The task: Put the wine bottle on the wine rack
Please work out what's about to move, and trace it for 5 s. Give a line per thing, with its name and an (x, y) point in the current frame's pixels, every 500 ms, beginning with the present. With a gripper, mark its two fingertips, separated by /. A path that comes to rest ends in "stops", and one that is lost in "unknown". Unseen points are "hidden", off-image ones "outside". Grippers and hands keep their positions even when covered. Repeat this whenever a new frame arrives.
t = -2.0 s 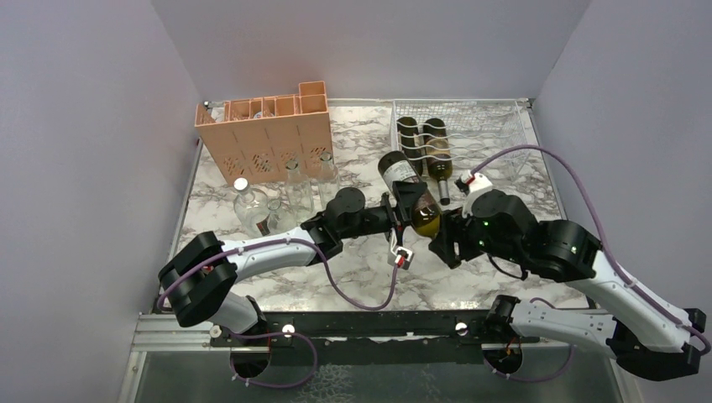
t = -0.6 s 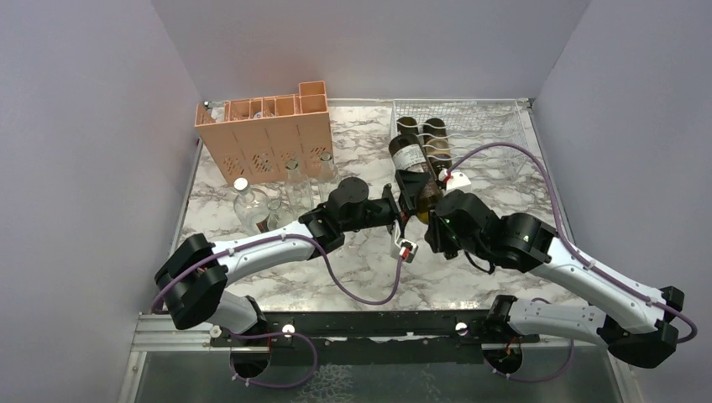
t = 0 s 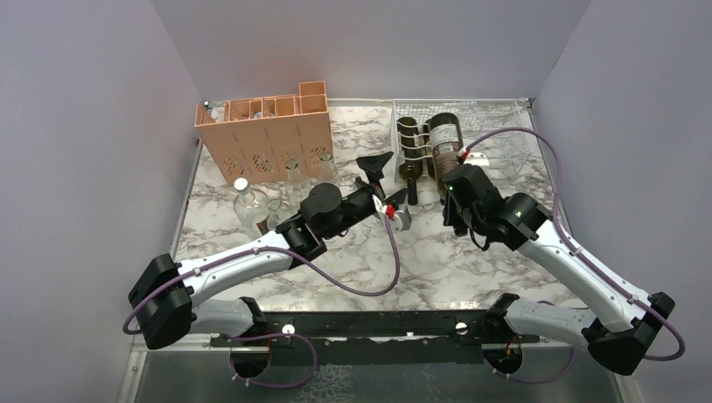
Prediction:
dark wine bottle with white label: (447, 158) (473, 177) (475, 203) (474, 194) (467, 174) (467, 158) stops
robot's left gripper: (394, 153)/(406, 188) (365, 166)/(396, 188) (374, 186)/(404, 202) (380, 189)/(407, 209) (381, 191)/(408, 213) (382, 190)/(408, 212) (382, 181)/(409, 204) (373, 162)/(405, 184) (367, 146)/(403, 163) (318, 136)/(360, 145) (296, 128)/(341, 137)
robot's right gripper: (446, 212)/(456, 212) (469, 221)/(478, 224) (468, 240)/(477, 243) (465, 226)/(473, 229) (462, 210)/(471, 210) (465, 192)/(473, 192) (463, 185)/(474, 184) (464, 177)/(485, 177) (446, 166)/(468, 166) (398, 166)/(415, 159) (329, 178)/(341, 162)

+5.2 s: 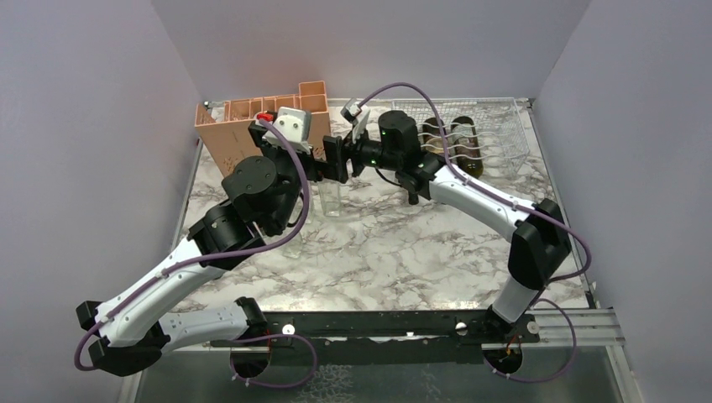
clear square glass bottle: (328, 186) (326, 195) (352, 186) (381, 183) (394, 187) (400, 185) (406, 184) (409, 181) (406, 181) (404, 180) (413, 174)
robot's left gripper: (293, 127)/(338, 137) (284, 131)/(329, 140) (310, 146)/(350, 161) (356, 169)/(387, 192) (378, 182)/(403, 206) (388, 184)/(403, 201) (396, 178)/(401, 198) (407, 166)/(405, 181) (412, 171)/(407, 186) (413, 173)/(407, 187) (417, 162)/(412, 188)
robot's right gripper: (319, 170)/(330, 156) (316, 167)/(321, 160) (348, 161)/(355, 155) (385, 154)/(394, 150) (395, 158)/(404, 155) (404, 164)/(416, 160) (426, 179)/(452, 170) (422, 200)/(446, 188) (414, 211)/(436, 200) (411, 215)/(429, 206) (415, 208)/(433, 200)

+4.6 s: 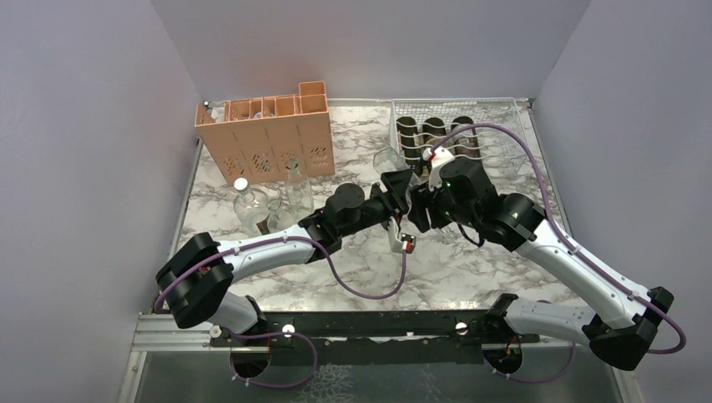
clear square glass bottle: (404, 180) (417, 172) (439, 157) (488, 156) (493, 178) (498, 185) (499, 178) (497, 165) (496, 153) (495, 147) (494, 145)
robot's left gripper: (412, 173)/(407, 187) (418, 161)/(414, 189) (404, 154)/(417, 191) (361, 152)/(392, 180) (354, 165)/(385, 191) (355, 169)/(385, 195) (353, 170)/(383, 195) (353, 171)/(383, 196) (355, 172)/(384, 197) stops
robot's right gripper: (411, 214)/(429, 205) (418, 204)/(437, 196) (435, 184)/(456, 179) (480, 175)/(501, 178) (479, 197)/(499, 203) (484, 209)/(503, 216) (485, 197)/(503, 203) (483, 186)/(500, 191) (482, 174)/(499, 177) (484, 169)/(501, 170) (483, 168)/(500, 169)

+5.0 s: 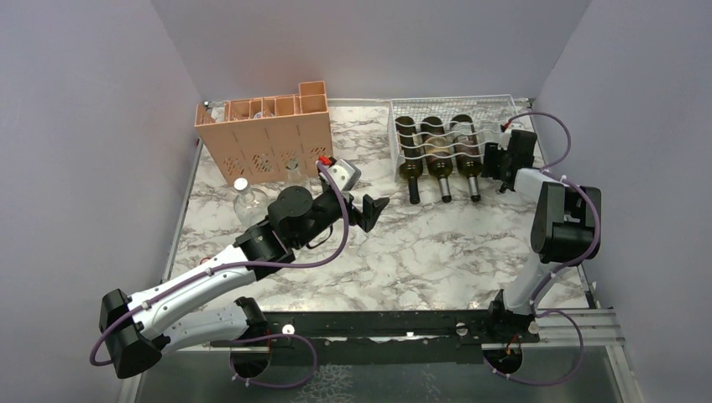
robot's left gripper: (359, 173)/(388, 198) (358, 174)/(388, 199) (358, 174)/(388, 199) (358, 174)/(388, 199) (358, 174)/(388, 199) (358, 174)/(388, 199) (358, 171)/(388, 195) (349, 166)/(382, 185) (340, 167)/(375, 184) stops
robot's right gripper: (483, 168)/(500, 169) (484, 160)/(506, 161) (495, 152)/(519, 156) (500, 191)/(516, 202) (500, 187)/(510, 193) (498, 175)/(509, 180) (504, 170)/(516, 177) (432, 151)/(444, 154) (382, 151)/(399, 151) (390, 148)/(400, 147) (391, 148)/(391, 148)

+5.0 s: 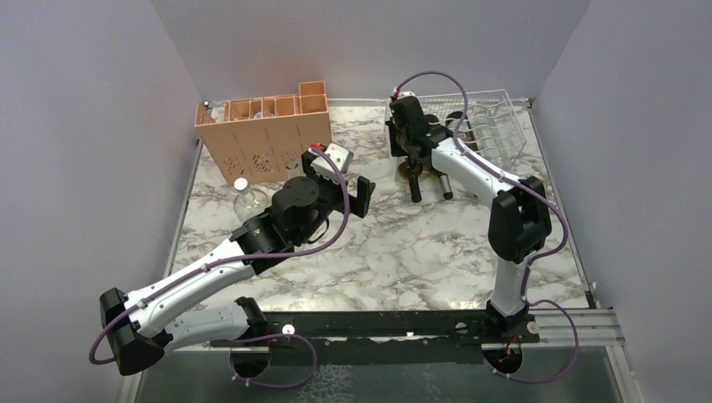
dark wine bottle with white label: (465, 148) (446, 152) (434, 154) stops
clear square glass bottle: (492, 143) (473, 146) (462, 148) stops
clear glass bottle: hidden hidden hidden (298, 191) (298, 191) (308, 197) (342, 201) (379, 206) (392, 212) stops
white wire wine rack: (455, 135) (434, 138) (422, 140) stops
dark green wine bottle: (408, 154) (389, 160) (377, 164) stops
wine bottle with tan label: (436, 151) (417, 156) (406, 159) stops
robot's left gripper: (338, 166)/(373, 183) (332, 163)/(368, 179) (326, 154)/(364, 171) (283, 125)/(328, 140) (260, 124)/(307, 137) (256, 125)/(303, 138) (263, 132)/(310, 147) (335, 183)/(364, 211) (377, 206)/(396, 237) (386, 202)/(404, 226) (390, 201)/(401, 221)
robot's right gripper: (393, 148)/(393, 148) (362, 159)/(364, 159) (350, 157)/(366, 154) (315, 180)/(330, 167) (283, 181)/(296, 166) (284, 176)/(289, 169) (329, 177)/(336, 171) (387, 172)/(396, 168) (401, 179)/(410, 177) (401, 182)/(410, 180) (409, 183)/(426, 180)

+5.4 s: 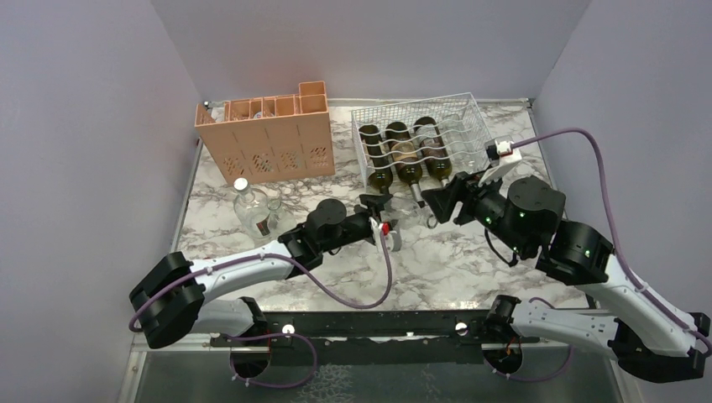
clear glass bottle: (397, 208) (396, 213) (393, 216) (389, 216) (388, 212) (404, 197) (412, 169) (394, 145) (380, 141) stops
robot's left gripper: (394, 197)/(398, 219) (399, 197)/(397, 216) (400, 202)/(395, 219) (396, 204)/(391, 221) (393, 204)/(389, 222) (389, 190)/(388, 220) (357, 167)/(382, 198) (324, 144)/(363, 164) (317, 145)/(356, 165) stops
robot's right gripper: (424, 190)/(444, 184) (406, 216)/(427, 204) (394, 235)/(413, 224) (389, 237)/(407, 227) (388, 234)/(405, 226) (406, 215)/(425, 209) (406, 195)/(426, 191) (389, 159)/(409, 156) (378, 150)/(395, 148) (372, 149)/(388, 148) (370, 150)/(385, 150)

